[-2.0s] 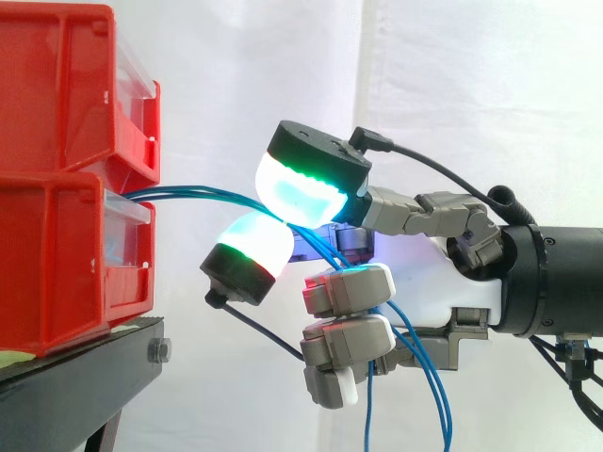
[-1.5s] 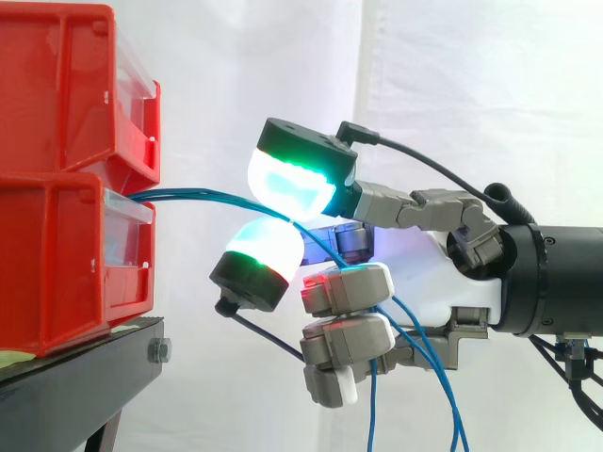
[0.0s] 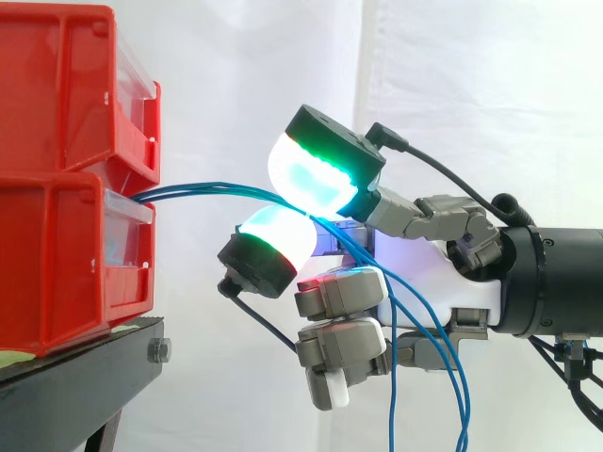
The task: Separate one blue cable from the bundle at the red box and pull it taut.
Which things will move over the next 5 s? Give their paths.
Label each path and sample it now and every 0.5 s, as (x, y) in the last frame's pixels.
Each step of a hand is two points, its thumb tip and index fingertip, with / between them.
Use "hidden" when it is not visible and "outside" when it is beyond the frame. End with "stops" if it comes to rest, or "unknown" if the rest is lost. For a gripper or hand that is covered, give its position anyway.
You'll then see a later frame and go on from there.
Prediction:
blue cable: (328, 227) (331, 228) (326, 230) (319, 232) (315, 233) (326, 231) (327, 233) (324, 236) (321, 239) (316, 241) (318, 236)
blue cable: (349, 248) (350, 248) (346, 252) (341, 256) (332, 256) (334, 257) (336, 259) (336, 261) (336, 263) (335, 263) (344, 257)
blue cable: (354, 248) (356, 253) (352, 257) (347, 259) (337, 260) (339, 261) (341, 261) (342, 260) (344, 260) (345, 267) (352, 263)
five-fingered robot hand: (295, 199)/(293, 213) (307, 205)/(293, 213) (303, 205)/(287, 214) (296, 205)/(279, 215) (296, 210)/(279, 216) (303, 212)/(282, 215) (303, 207)/(283, 217) (302, 201)/(283, 220) (301, 194)/(283, 223) (298, 213)/(285, 226) (303, 212)/(287, 217)

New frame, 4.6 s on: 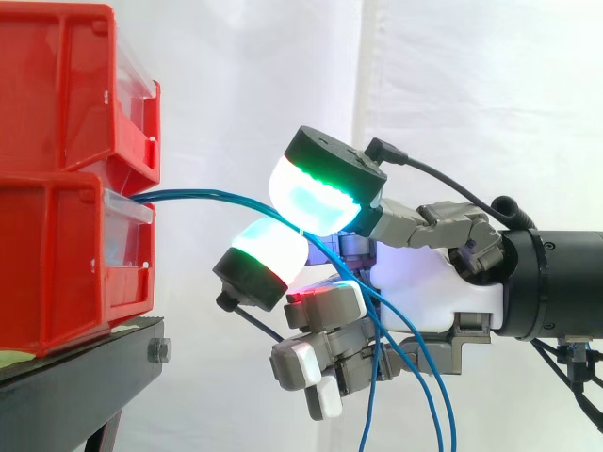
blue cable: (315, 241) (319, 234) (329, 220) (328, 229) (327, 236) (326, 237) (325, 237) (324, 239) (323, 242) (327, 239) (334, 232)
blue cable: (334, 263) (346, 256) (347, 239) (344, 249) (341, 256) (342, 257) (342, 257) (341, 258) (339, 261) (339, 260) (347, 254)
blue cable: (345, 269) (353, 261) (368, 249) (355, 259) (346, 266) (354, 265) (363, 264) (365, 265) (362, 268) (349, 269) (354, 262)
five-fingered robot hand: (297, 218)/(285, 226) (304, 210)/(287, 215) (308, 201)/(286, 202) (314, 215)/(290, 211) (317, 224)/(292, 219) (303, 211)/(291, 221) (290, 198)/(291, 224) (290, 203)/(290, 227) (300, 219)/(289, 230) (309, 228)/(292, 223) (313, 215)/(291, 216)

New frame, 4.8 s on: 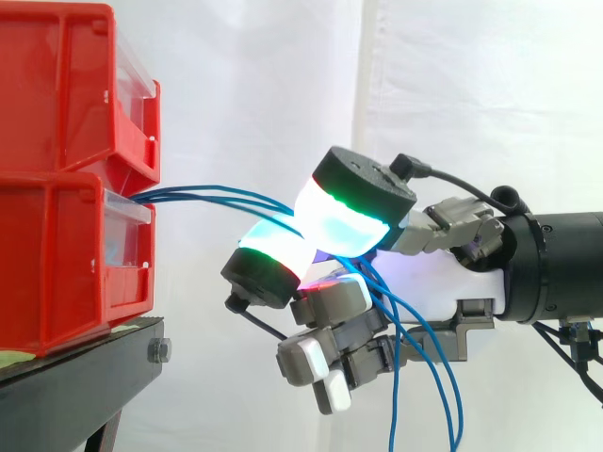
blue cable: (331, 239) (339, 220) (329, 213) (346, 213) (353, 204) (347, 199) (351, 201) (353, 204) (351, 207) (354, 202) (355, 200)
blue cable: (344, 261) (351, 244) (346, 233) (355, 237) (358, 219) (363, 213) (371, 218) (370, 221) (363, 219) (360, 218) (358, 218)
blue cable: (351, 269) (359, 251) (362, 245) (370, 246) (383, 232) (395, 223) (403, 221) (406, 220) (406, 218) (366, 235) (332, 250)
five-fingered robot hand: (322, 238)/(294, 222) (300, 181)/(286, 206) (301, 186)/(287, 200) (318, 202)/(295, 198) (308, 177)/(298, 192) (317, 177)/(310, 193) (322, 179)/(318, 196) (316, 177)/(319, 199) (305, 174)/(317, 201) (335, 208)/(313, 195) (356, 232)/(311, 191)

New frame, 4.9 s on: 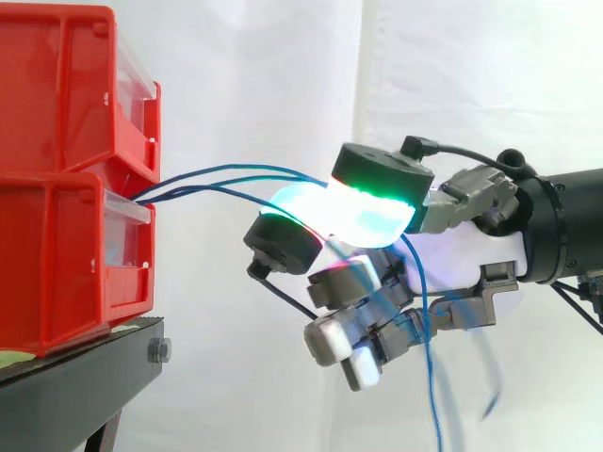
blue cable: (356, 199) (351, 203) (345, 207) stops
blue cable: (358, 217) (356, 221) (354, 226) (353, 230) (354, 229) (354, 226) (351, 217) (345, 212) (342, 214) (345, 216) (350, 219)
blue cable: (334, 249) (325, 257) (317, 265) (311, 271) (310, 273) stops
five-fingered robot hand: (358, 234)/(311, 190) (348, 221)/(310, 195) (339, 208)/(310, 199) (331, 197)/(309, 203) (332, 198)/(310, 203) (330, 196)/(310, 202) (314, 187)/(308, 199) (316, 191)/(310, 199) (349, 208)/(314, 199) (336, 198)/(310, 200) (312, 191)/(305, 201)

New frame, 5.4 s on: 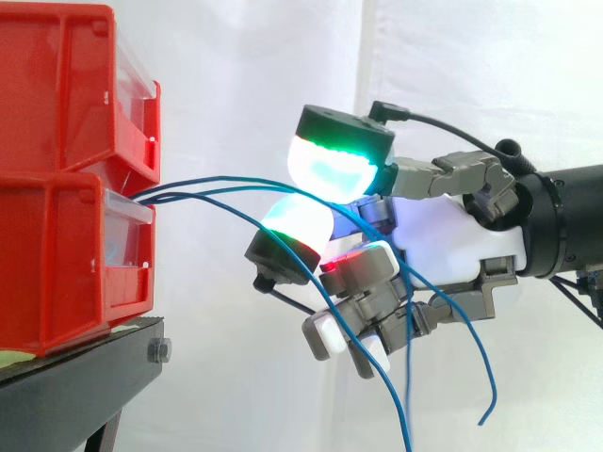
blue cable: (344, 209) (394, 169) (367, 185) (391, 174) (383, 174) (379, 168) (377, 159) (374, 148) (373, 164) (370, 185) (367, 191)
blue cable: (353, 219) (359, 165) (357, 183) (340, 169) (342, 169) (341, 169) (340, 169) (343, 166) (341, 176) (344, 212) (337, 248)
blue cable: (309, 274) (318, 264) (318, 265) (323, 260) (331, 256) (332, 255) (332, 254) (331, 255) (280, 297) (289, 294) (291, 292)
five-fingered robot hand: (318, 190)/(309, 201) (337, 130)/(336, 159) (339, 167)/(340, 179) (318, 141)/(323, 154) (320, 144)/(325, 154) (323, 140)/(326, 152) (326, 129)/(332, 143) (330, 120)/(336, 133) (336, 140)/(343, 153) (343, 167)/(350, 180) (344, 175)/(349, 188)

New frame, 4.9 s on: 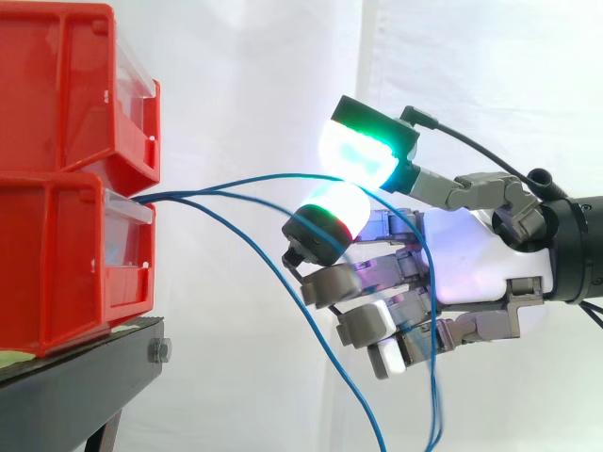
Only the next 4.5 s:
blue cable: (367, 192) (364, 188) (366, 189) (366, 189) (369, 195) (375, 201) (371, 203) (382, 252) (410, 266) (427, 261)
blue cable: (337, 247) (338, 252) (325, 267) (362, 232) (312, 260) (315, 271) (316, 278) (314, 281) (316, 282) (310, 287)
blue cable: (291, 292) (290, 291) (286, 290) (287, 292) (286, 295) (287, 292) (285, 297) (282, 299) (244, 307) (231, 313)
five-fingered robot hand: (344, 175)/(350, 188) (343, 172)/(349, 186) (342, 172)/(349, 186) (342, 172)/(349, 186) (343, 177)/(349, 190) (343, 178)/(349, 191) (344, 186)/(350, 199) (363, 240)/(370, 254) (434, 266)/(441, 278) (474, 266)/(481, 277)

